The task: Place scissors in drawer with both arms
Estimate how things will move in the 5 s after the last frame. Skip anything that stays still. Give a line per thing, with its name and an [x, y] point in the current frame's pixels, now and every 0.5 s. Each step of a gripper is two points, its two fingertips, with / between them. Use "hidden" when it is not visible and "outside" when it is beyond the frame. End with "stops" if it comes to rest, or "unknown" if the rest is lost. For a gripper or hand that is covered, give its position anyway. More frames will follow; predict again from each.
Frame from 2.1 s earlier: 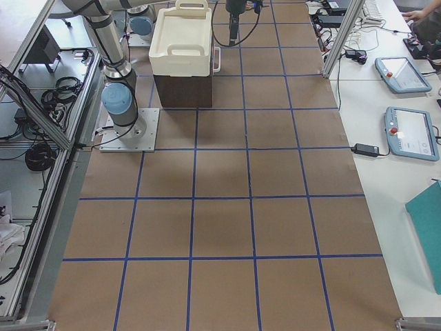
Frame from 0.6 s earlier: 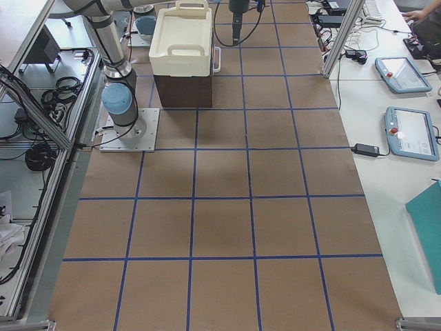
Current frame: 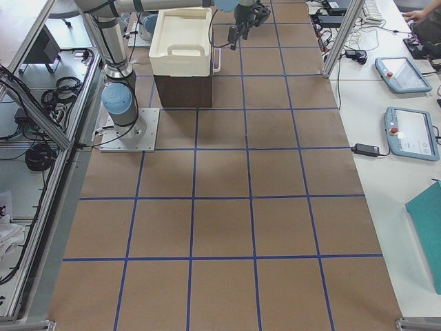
robot's left gripper: outside/[241, 1] outside/[253, 2] outside/[258, 6] [257, 4]/[259, 11] [254, 5]/[256, 11] [252, 3]/[254, 9] [253, 5]/[255, 10] [254, 6]/[255, 11] [254, 7]/[255, 10] [256, 4]/[256, 6] outside
robot's right gripper: [244, 40]/[233, 49] [243, 43]/[228, 47] [242, 49]/[226, 50] [240, 52]/[224, 51] [237, 55]/[221, 52] [234, 58]/[218, 55] [232, 61]/[216, 57] [231, 62]/[216, 59] stops

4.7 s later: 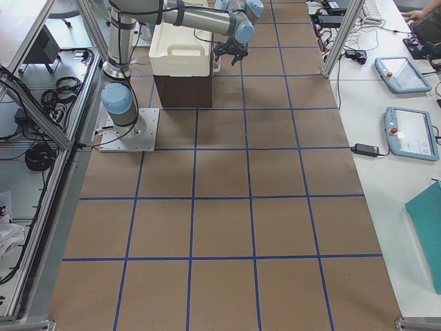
wooden drawer with white handle: [197, 63] [199, 63] [204, 63] [209, 63] [214, 63] [220, 63] [224, 64] [227, 64] [229, 64] stops
robot's left gripper: outside/[257, 2] outside outside outside outside outside outside outside outside outside [241, 11]/[235, 11]
robot's right gripper: [231, 65]/[216, 61] [233, 65]/[218, 62] [239, 64]/[223, 63] [245, 62]/[229, 63] [252, 61]/[237, 63] [257, 59]/[242, 62] [262, 60]/[247, 63] [265, 59]/[251, 63] [267, 58]/[252, 63] [269, 55]/[254, 60] [267, 46]/[252, 53]

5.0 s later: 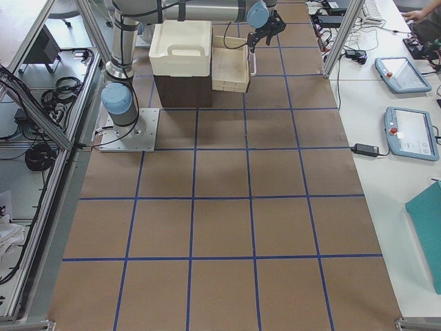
orange-handled scissors: hidden hidden [234, 43] [231, 51] [227, 56] [225, 59] [225, 61] stops
robot's left gripper: [241, 10]/[235, 10] [236, 27]/[230, 27] [237, 45]/[231, 45] [233, 54]/[228, 53] [230, 57]/[224, 56] [227, 59]/[221, 58] [232, 56]/[216, 54] [240, 45]/[222, 44] [253, 22]/[237, 25] outside/[244, 4] outside
robot's right gripper: [267, 46]/[252, 52] [270, 46]/[262, 58] [263, 39]/[261, 52] [256, 34]/[257, 48] [256, 35]/[258, 48] [254, 34]/[257, 46] [251, 35]/[254, 49] stops

